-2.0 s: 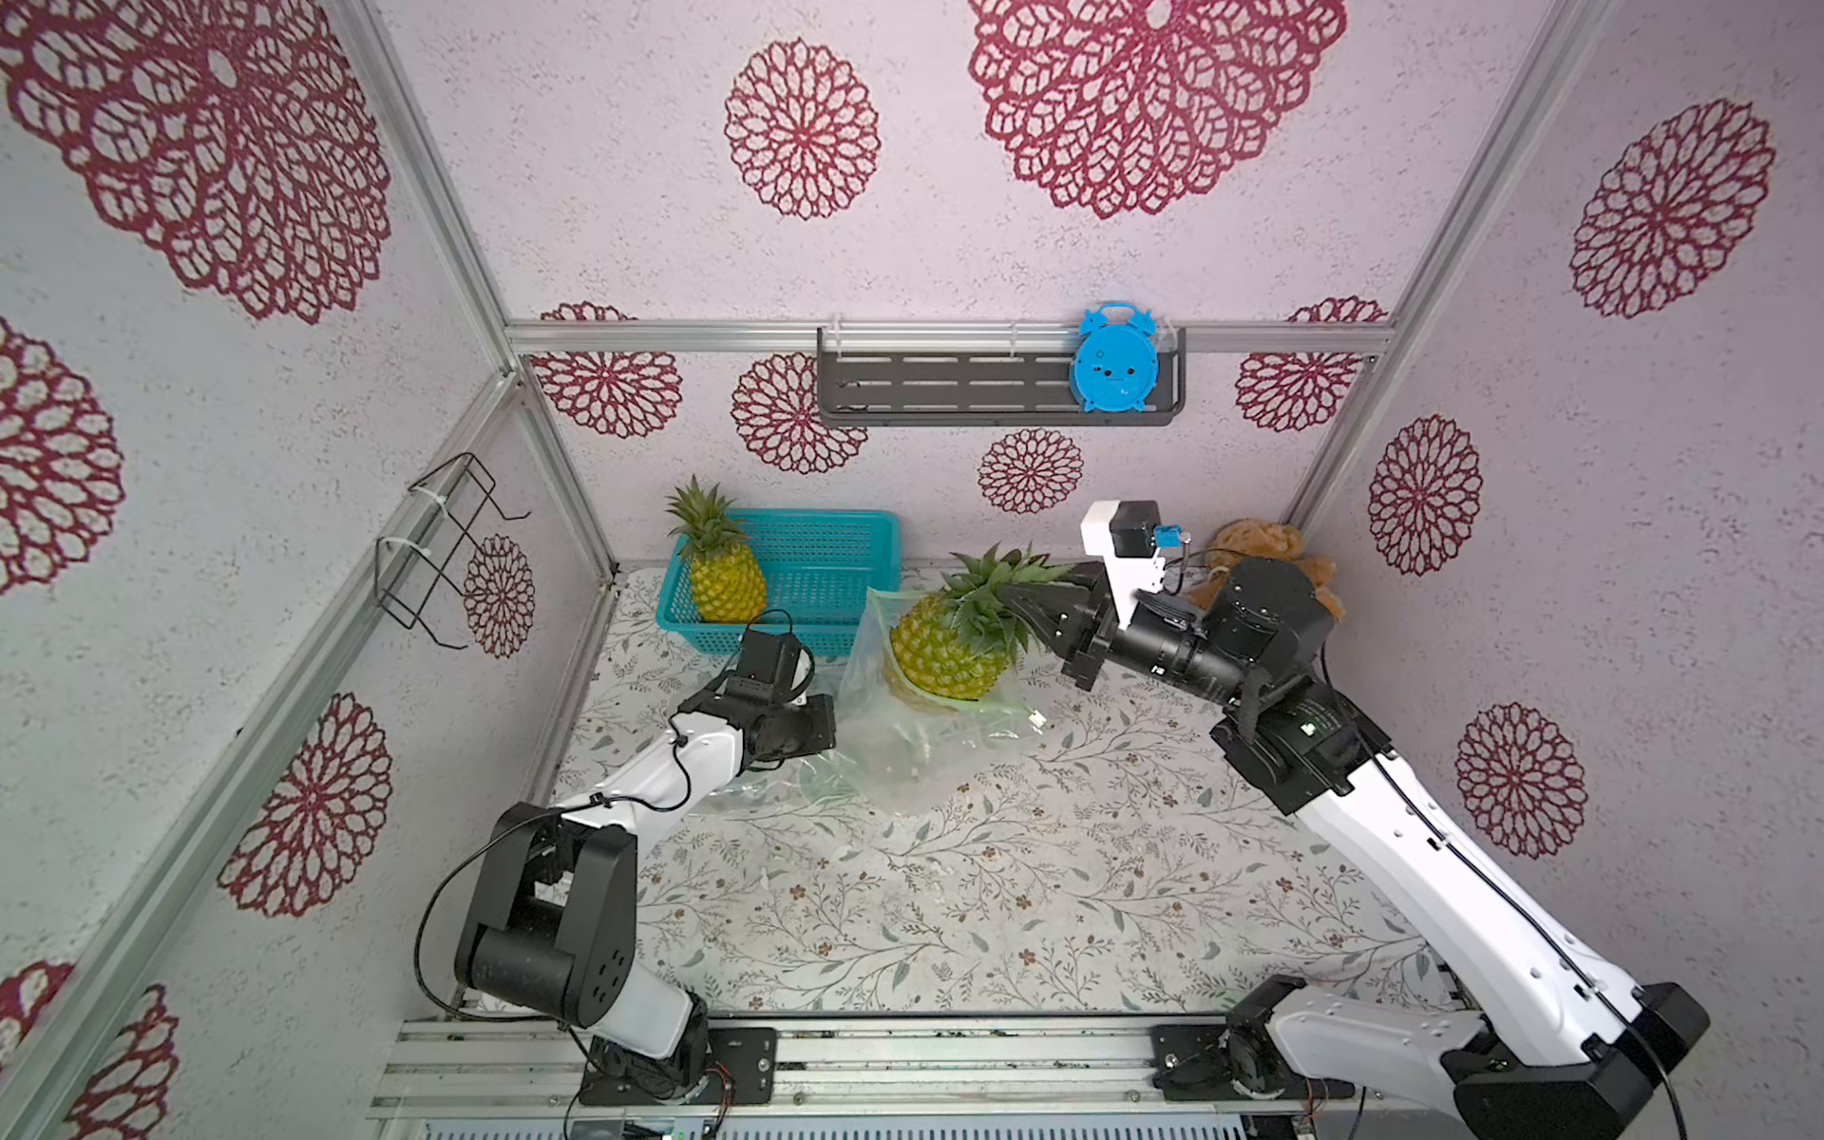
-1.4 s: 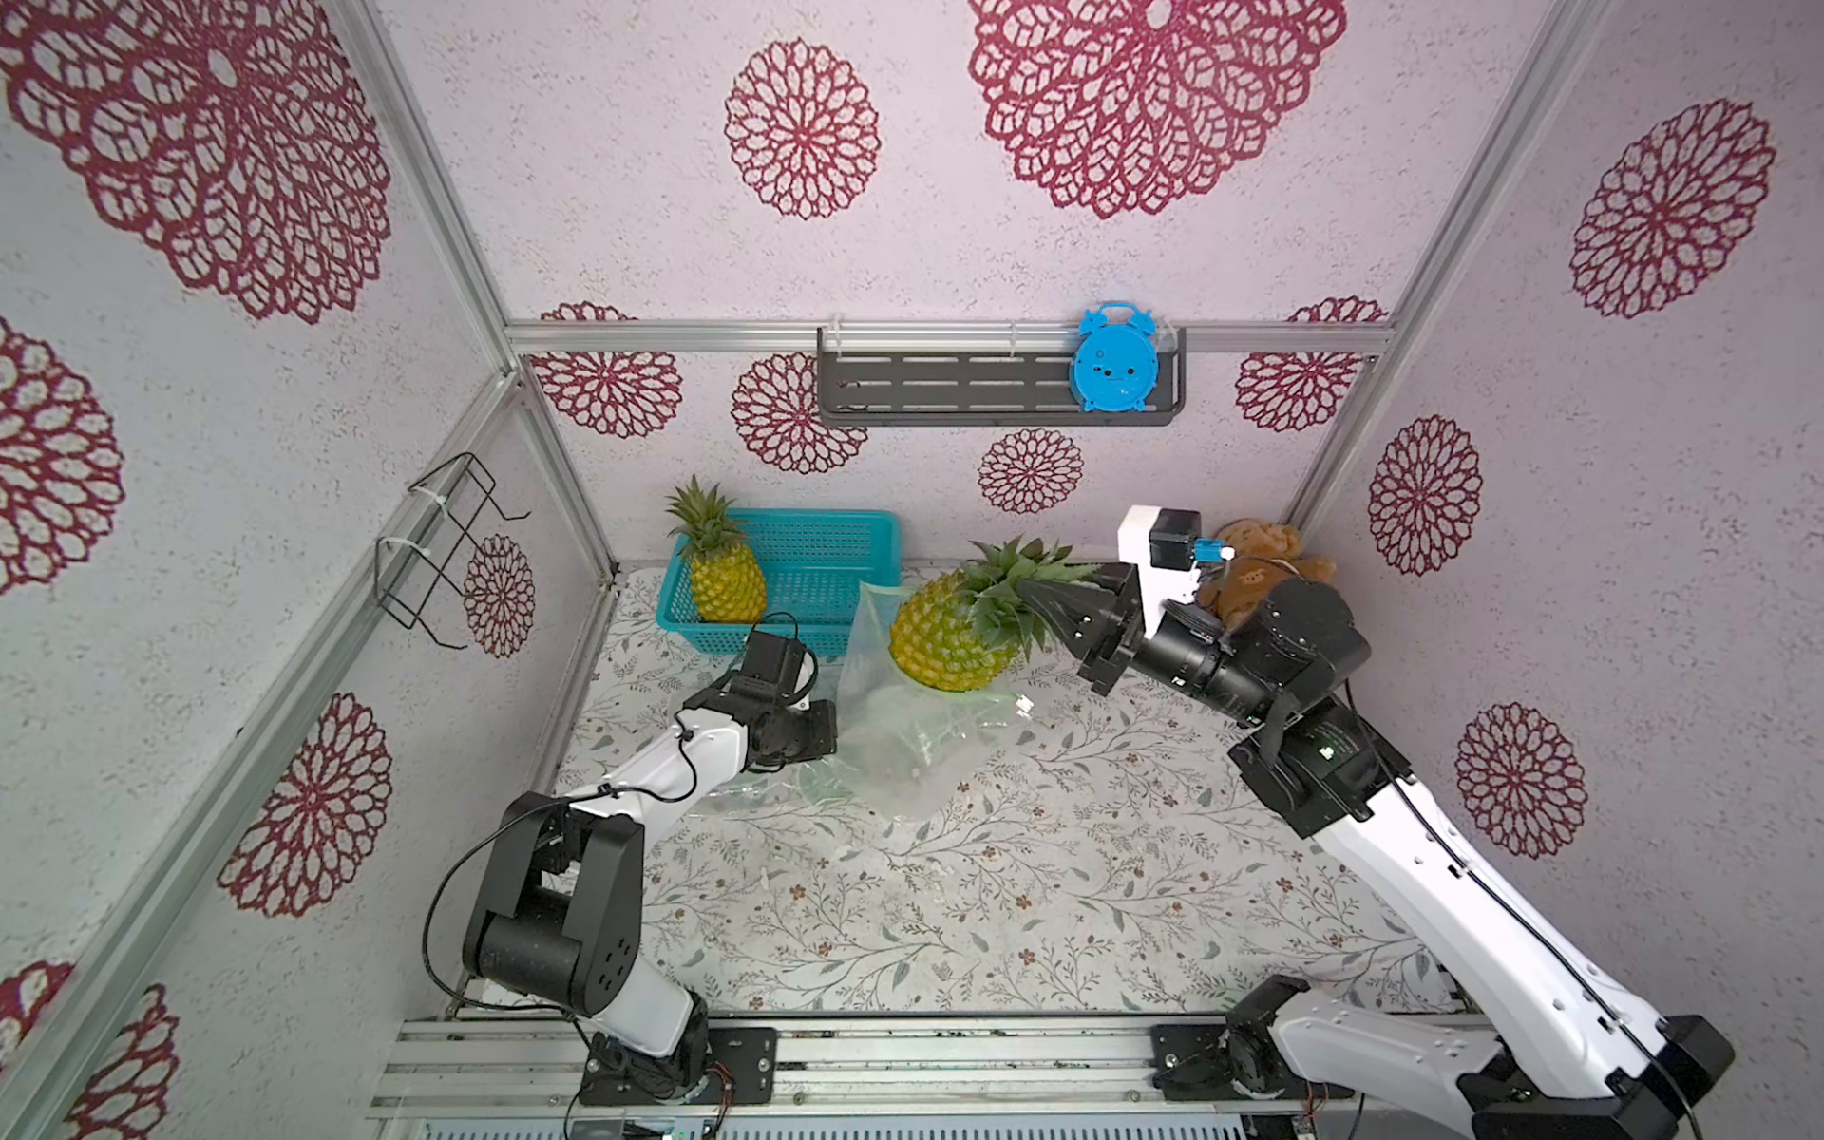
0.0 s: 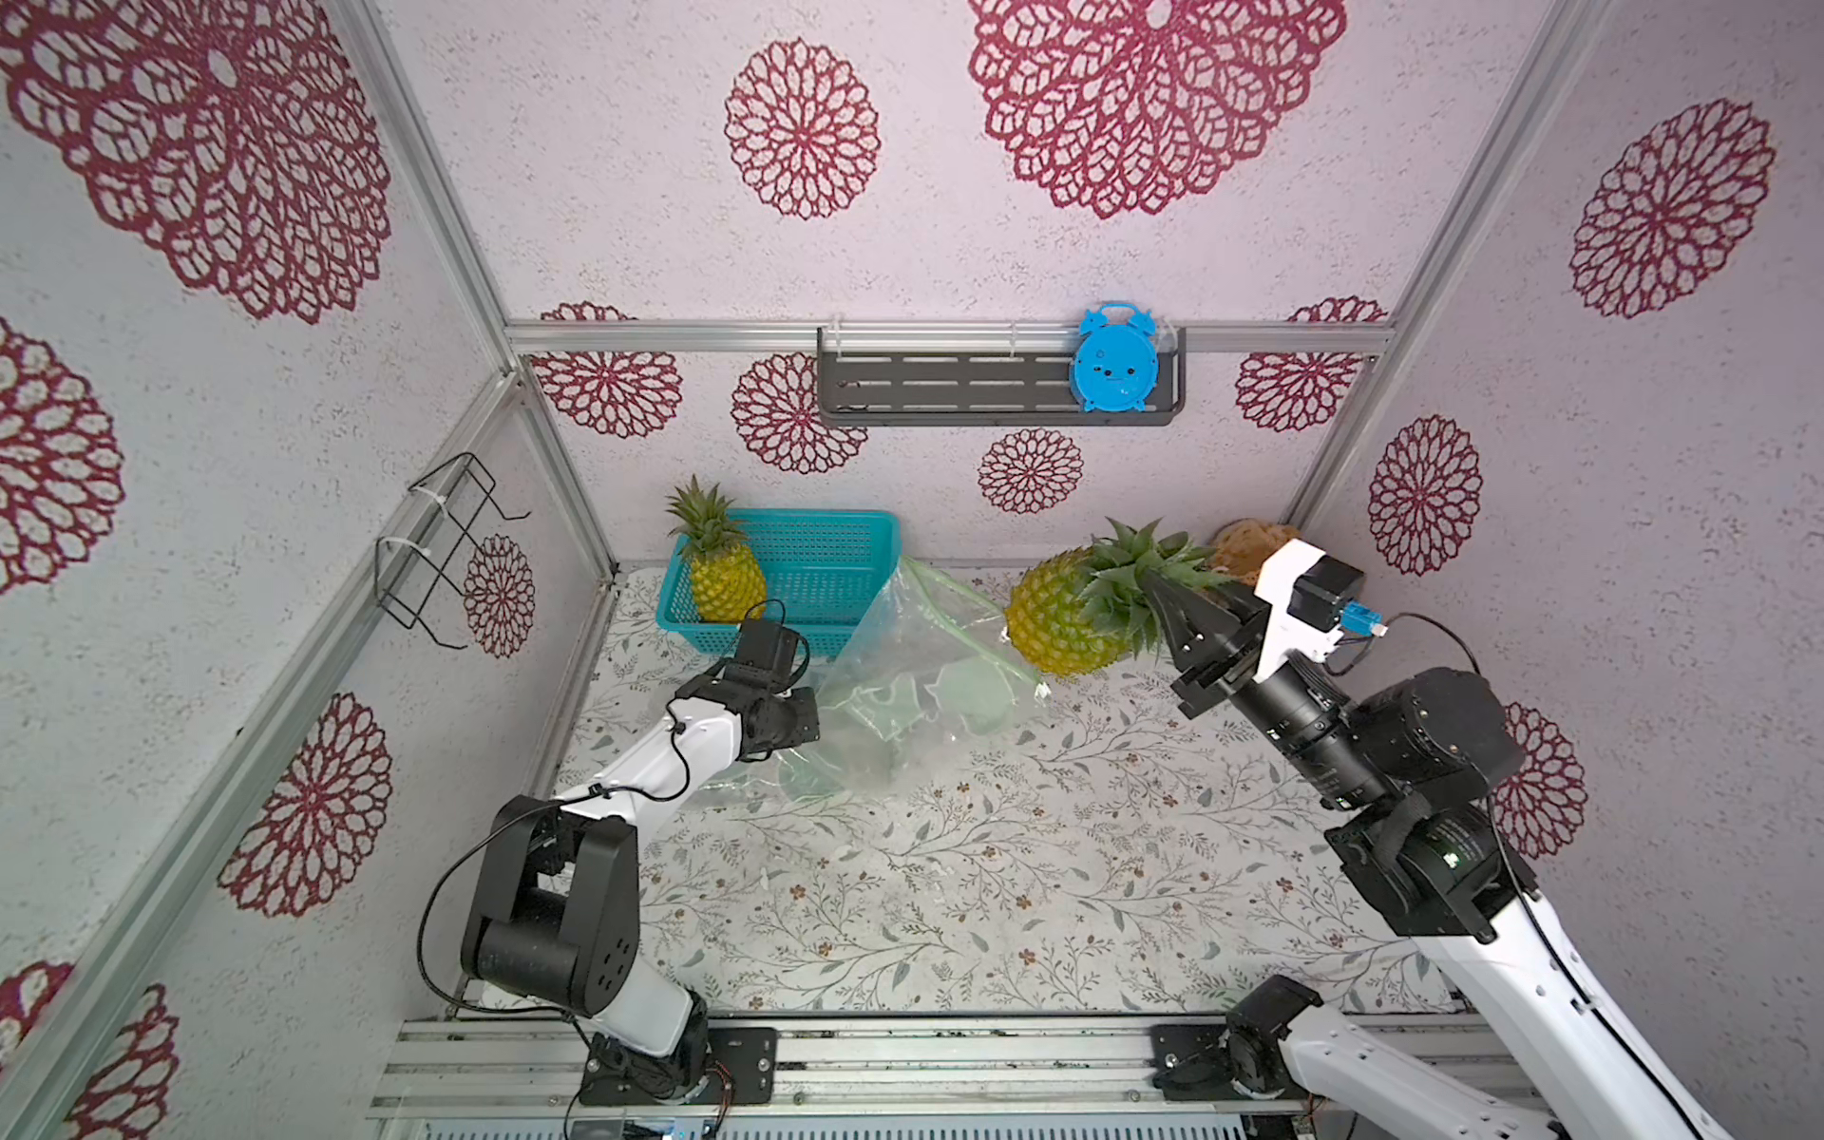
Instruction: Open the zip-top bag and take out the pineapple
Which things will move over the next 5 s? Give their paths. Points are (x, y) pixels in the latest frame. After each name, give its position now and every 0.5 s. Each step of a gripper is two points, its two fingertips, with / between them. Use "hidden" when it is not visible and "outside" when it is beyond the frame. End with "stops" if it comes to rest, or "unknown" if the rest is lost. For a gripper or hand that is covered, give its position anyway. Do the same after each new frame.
pineapple: (1091, 604) (1116, 620) (1126, 643) (1114, 675) (1045, 688) (965, 697) (914, 726) (906, 737) (920, 743) (903, 712) (866, 631)
clear zip-top bag: (918, 684) (952, 711) (976, 723) (987, 714) stops
robot's left gripper: (793, 726)/(796, 726) (820, 705)/(822, 705) (878, 698)/(880, 697) (858, 672)/(895, 665) (855, 647)/(897, 657) (893, 655)/(933, 696) (896, 655)/(939, 700) (906, 664)/(932, 689) (917, 671)/(924, 678) (890, 649)/(902, 655) (837, 568)/(852, 569)
robot's right gripper: (1144, 569)/(1154, 560) (1162, 560)/(1174, 553) (1154, 599)/(1166, 594) (1138, 617)/(1148, 613) (1063, 627)/(1071, 622) (978, 626)/(982, 619) (923, 656)/(925, 648) (905, 655)/(907, 647) (907, 653)/(909, 646) (979, 615)/(1009, 586) (1047, 621)/(1089, 601)

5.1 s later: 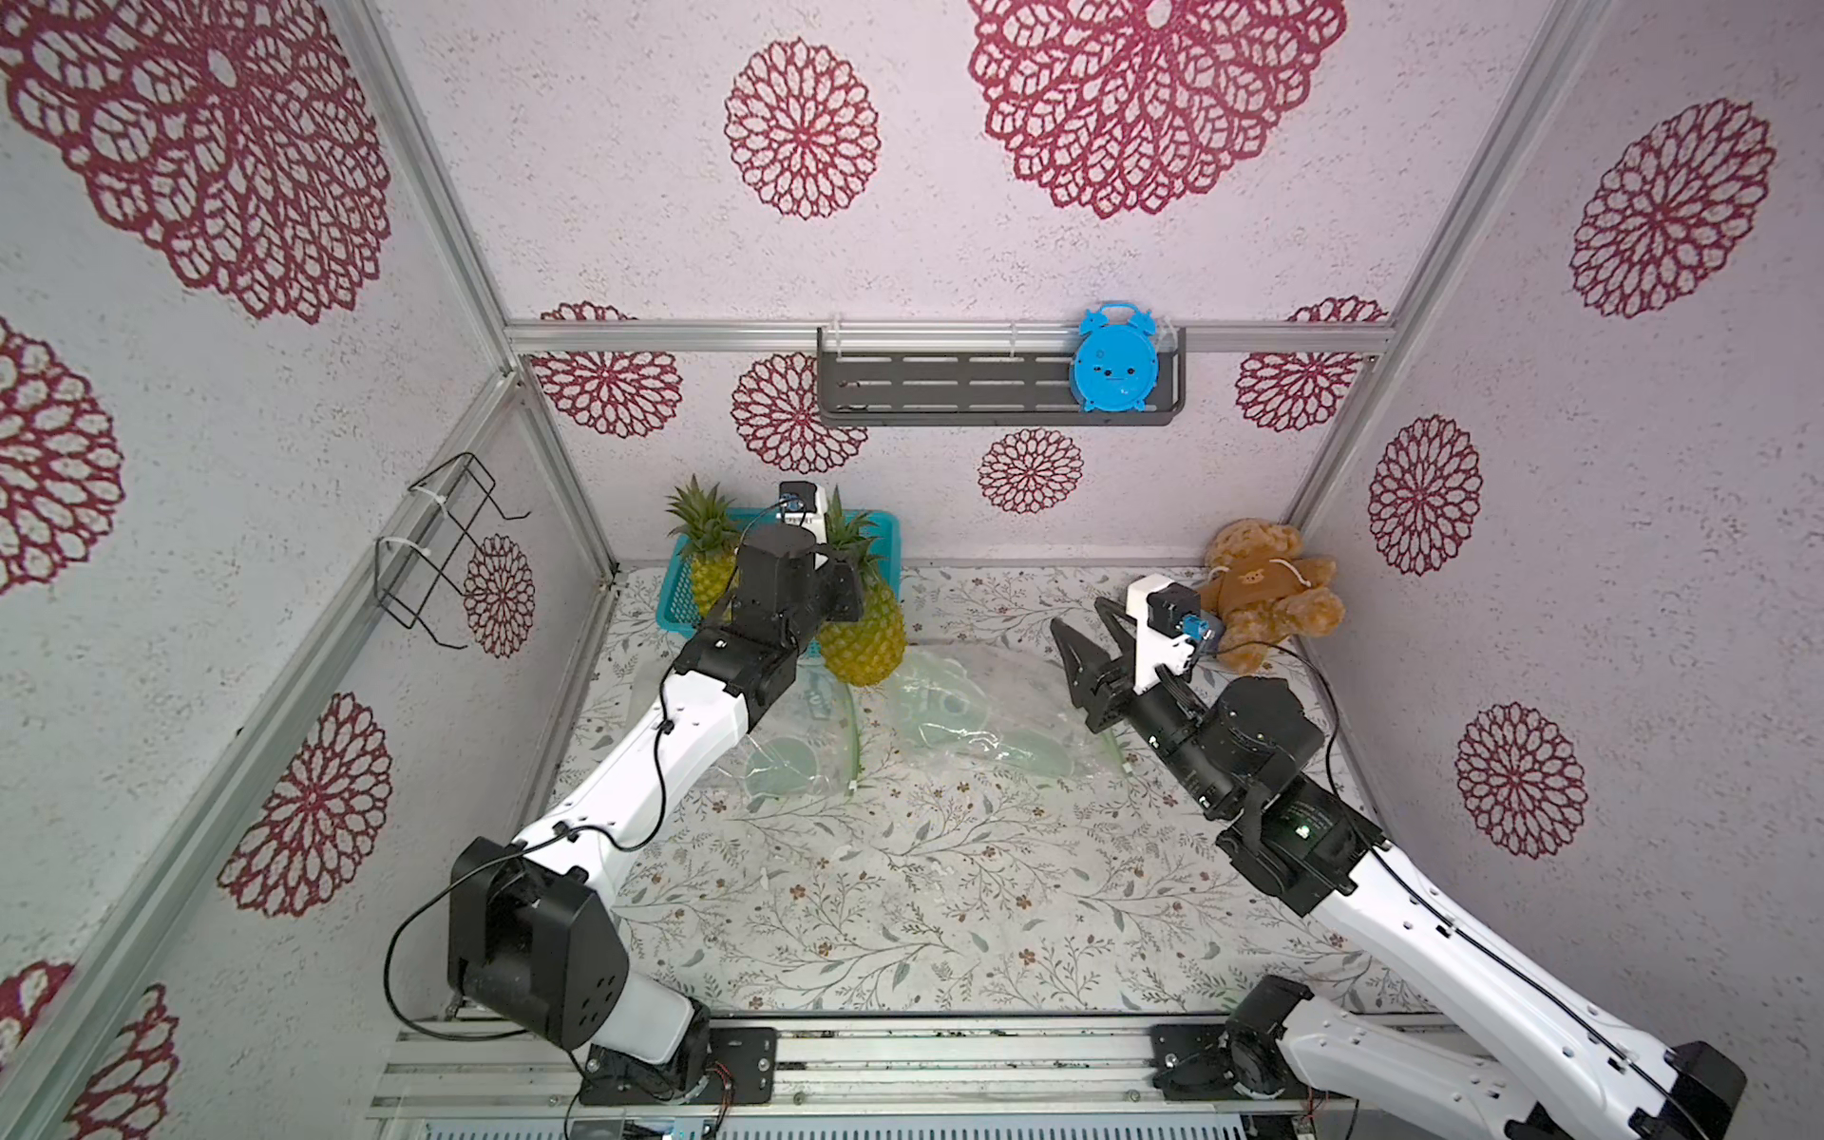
pineapple: (858, 613) (842, 569) (834, 562) stops
robot's left gripper: (832, 554)/(847, 554) (816, 503)/(830, 502) (809, 504)/(822, 505) (814, 518)/(827, 519) (814, 523)/(827, 524) (785, 527)/(847, 531) (772, 519)/(841, 527) (740, 609)/(814, 616) (675, 692)/(755, 682) (632, 712)/(708, 697) (644, 717)/(716, 707)
robot's right gripper: (1053, 623)/(1094, 604) (1054, 630)/(1096, 611) (1048, 635)/(1090, 617) (1042, 641)/(1086, 622) (1040, 647)/(1084, 627) (1038, 652)/(1082, 633) (1044, 659)/(1089, 642) (1077, 671)/(1125, 660) (1143, 688)/(1194, 689) (1209, 706)/(1262, 718) (1194, 725)/(1247, 735)

